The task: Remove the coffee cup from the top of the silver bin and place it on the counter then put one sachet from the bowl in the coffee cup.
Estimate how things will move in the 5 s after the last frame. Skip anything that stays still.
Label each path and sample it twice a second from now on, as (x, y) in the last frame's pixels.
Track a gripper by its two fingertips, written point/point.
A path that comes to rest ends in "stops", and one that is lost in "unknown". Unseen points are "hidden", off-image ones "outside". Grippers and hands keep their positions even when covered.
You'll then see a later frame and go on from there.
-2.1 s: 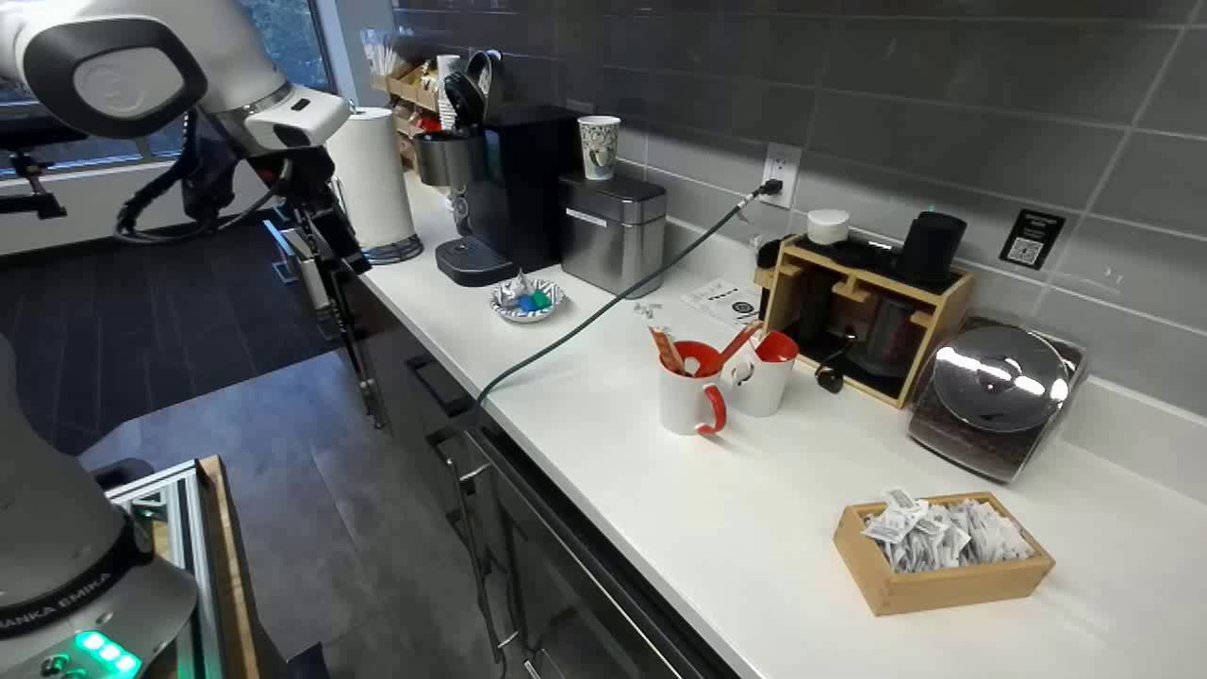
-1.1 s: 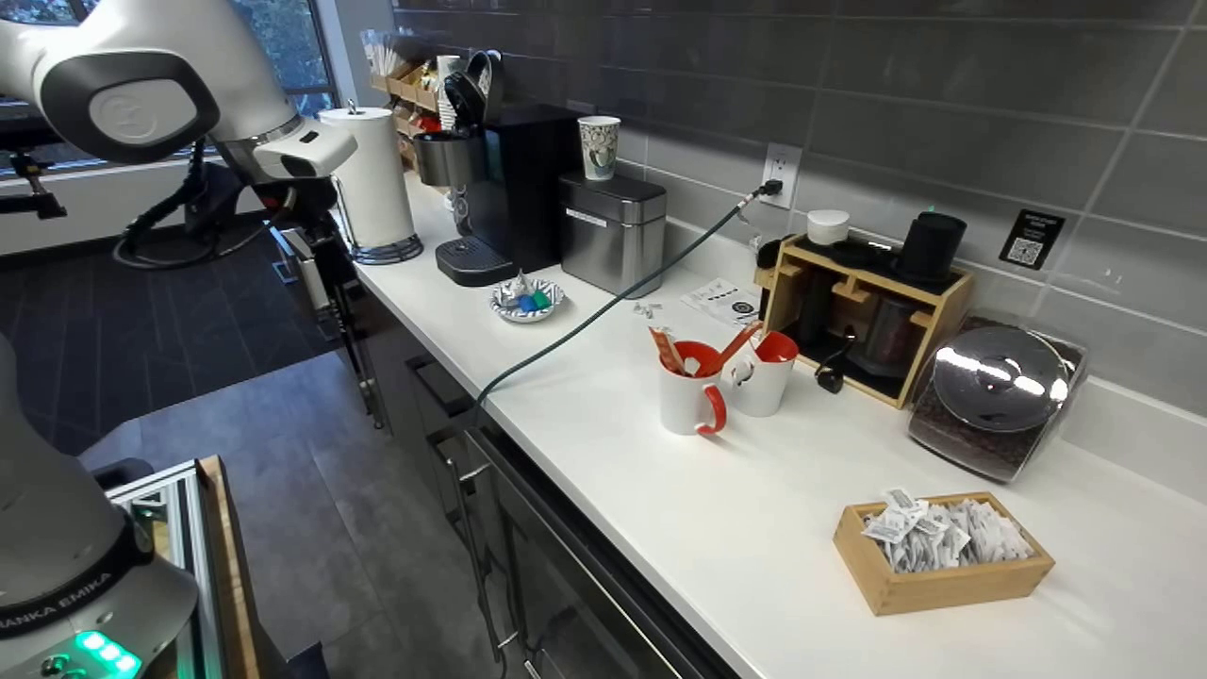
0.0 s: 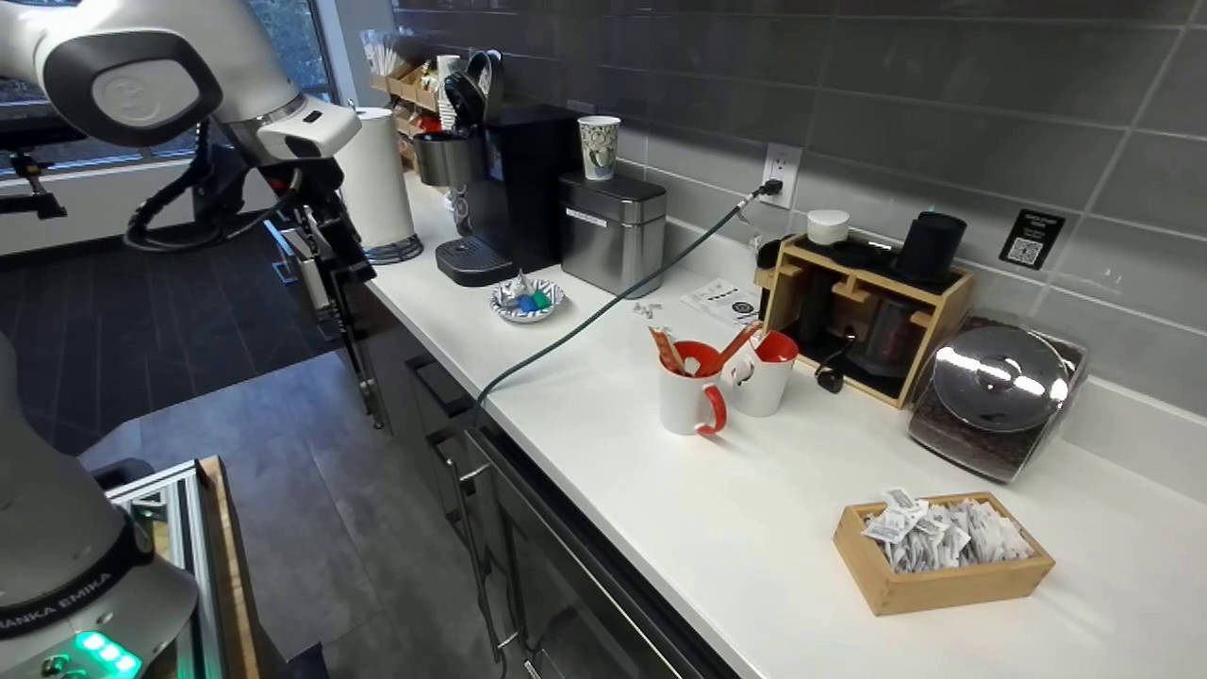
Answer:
gripper: (373, 278)/(358, 247) (442, 186)/(426, 151) (501, 116)/(484, 80) (510, 115)/(493, 79) (525, 107)/(505, 75) (568, 115)/(544, 91) (594, 123)/(571, 102) (599, 134)/(583, 117) (604, 131)/(594, 117) (605, 135)/(597, 122) (600, 132)/(600, 131)

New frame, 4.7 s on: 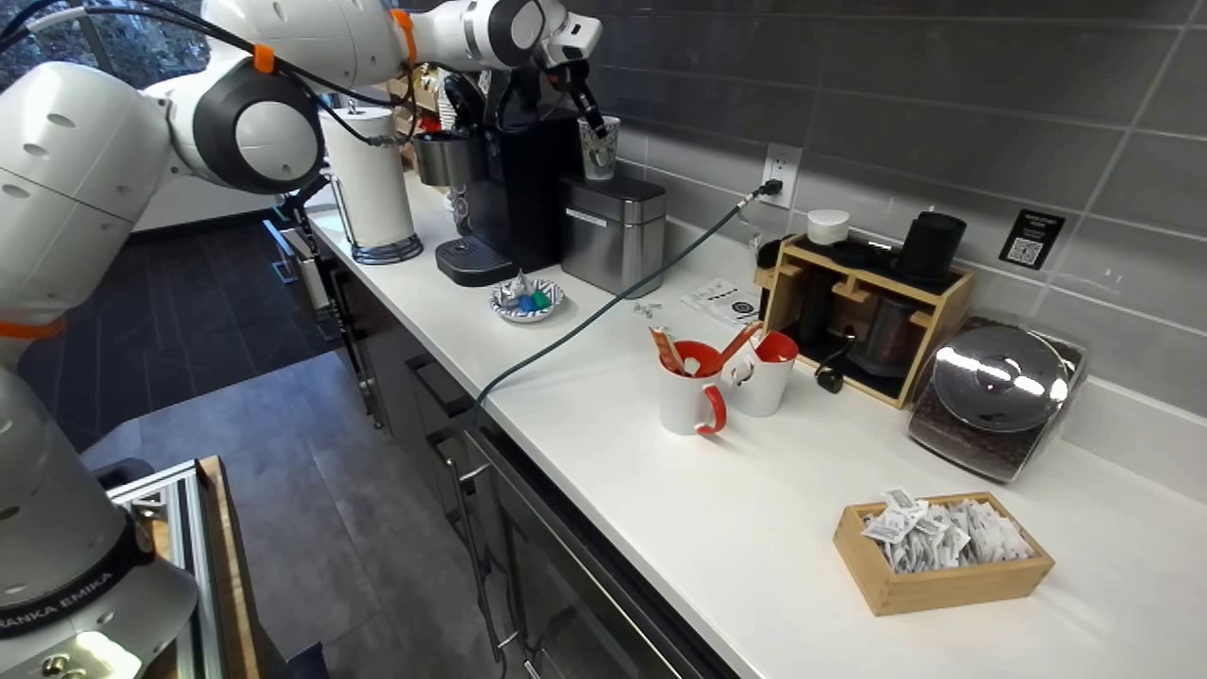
patterned paper coffee cup: (598, 147) (568, 146) (539, 145) (509, 145) (488, 172) (526, 198) (572, 223) (576, 267) (583, 301) (583, 311) (578, 313)
gripper: (604, 136)/(599, 128) (594, 130)/(593, 129) (563, 110)/(562, 110) (524, 128)/(524, 128) (496, 162)/(496, 161) (501, 158)/(502, 158) (573, 189)/(574, 189) (565, 262)/(567, 261) (574, 293)/(575, 293) (562, 296)/(576, 288) (527, 246)/(563, 227)

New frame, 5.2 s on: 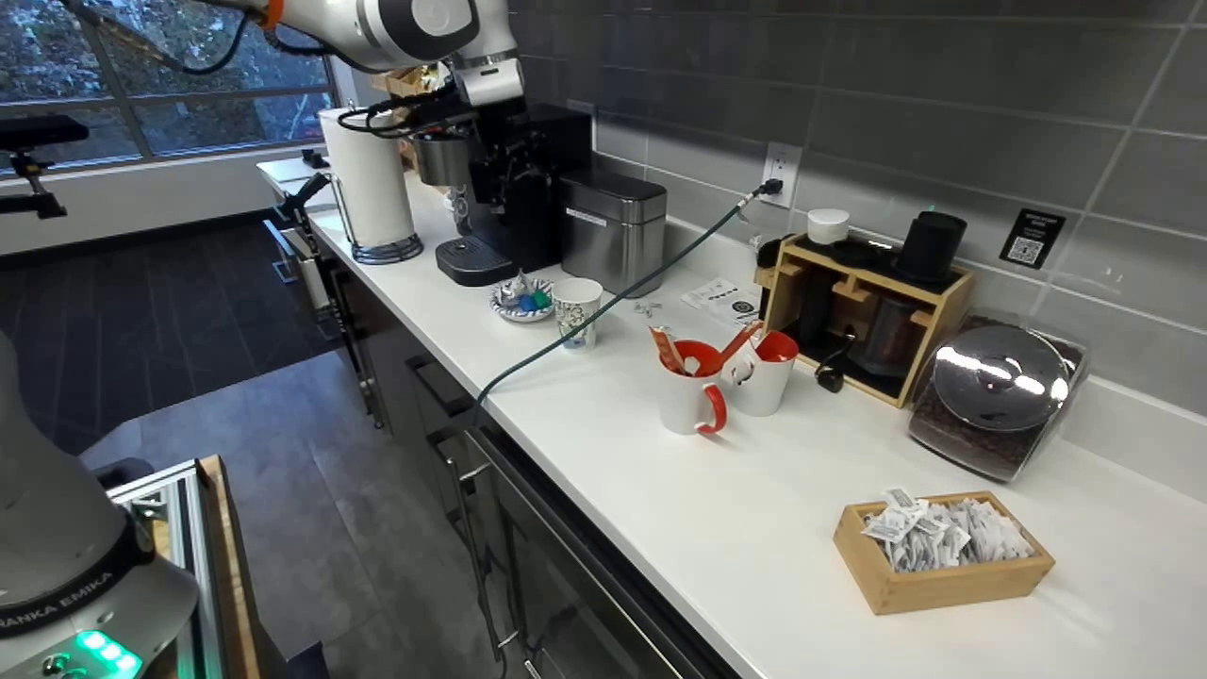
gripper: (512, 228)/(546, 205) (470, 224)/(488, 201) (470, 268)/(475, 250) (471, 269)/(469, 255) (478, 268)/(474, 254) (497, 291)/(488, 274) (497, 295)/(490, 278) (500, 299)/(498, 292) (505, 297)/(505, 296) (506, 289)/(496, 280) (520, 285)/(497, 274)

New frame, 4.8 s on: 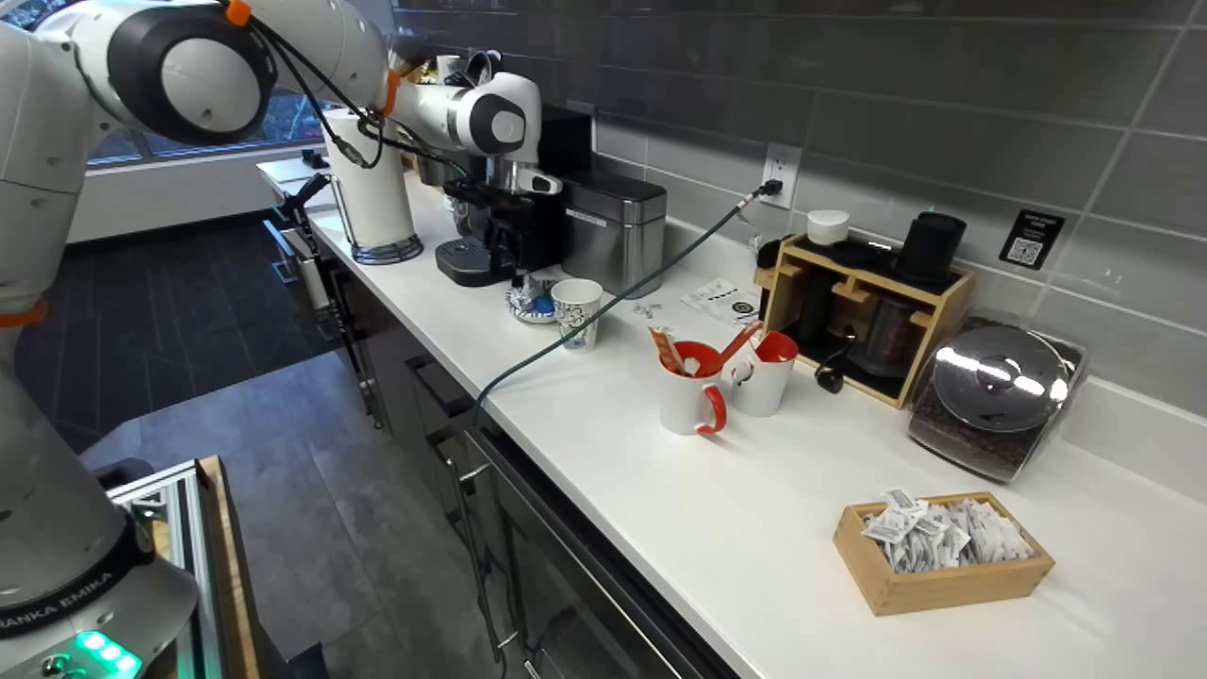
gripper: (518, 287)/(497, 276) (526, 286)/(505, 273) (534, 299)/(520, 288) (526, 298)/(522, 295) (524, 288)/(524, 288) (521, 271)/(517, 267) (526, 284)/(515, 273) (538, 287)/(527, 275) (529, 292)/(525, 288) (523, 284)/(522, 284) (519, 254)/(519, 253)

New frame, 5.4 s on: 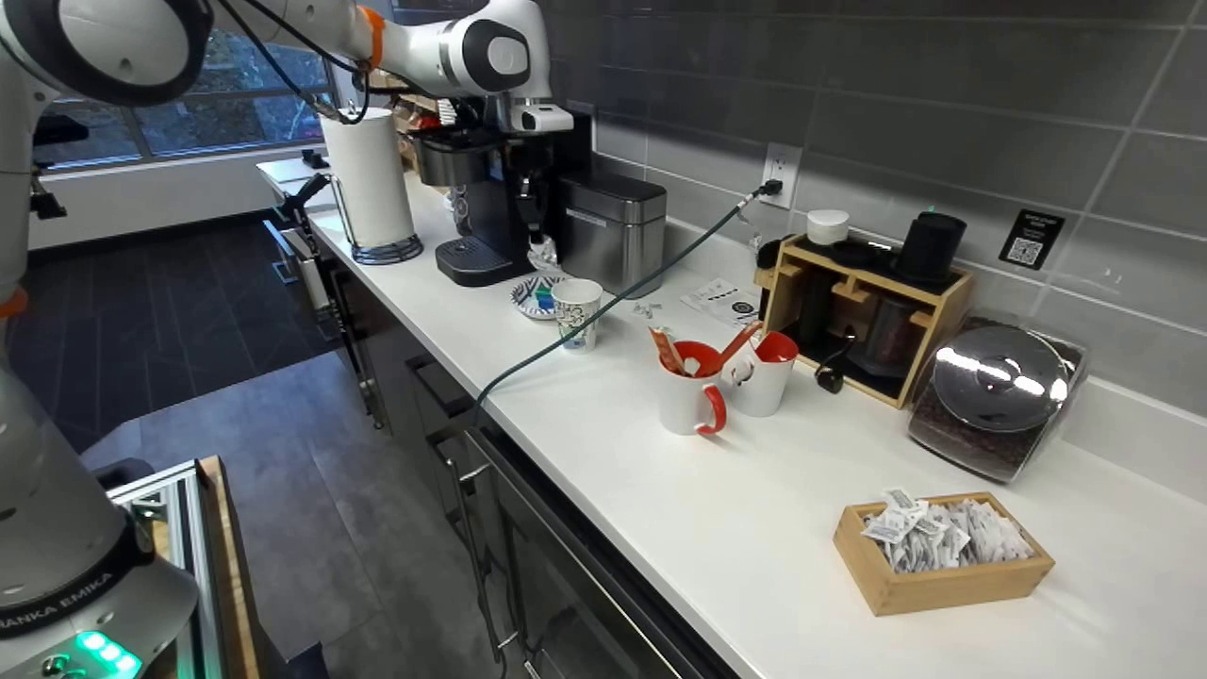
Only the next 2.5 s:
white sachet: (543, 255) (548, 267) (562, 279) (568, 280) (572, 283) (579, 290)
gripper: (539, 243)/(540, 242) (544, 256)/(545, 255) (561, 268)/(562, 268) (562, 268)/(563, 267) (560, 266)/(565, 263) (558, 276)/(574, 263)

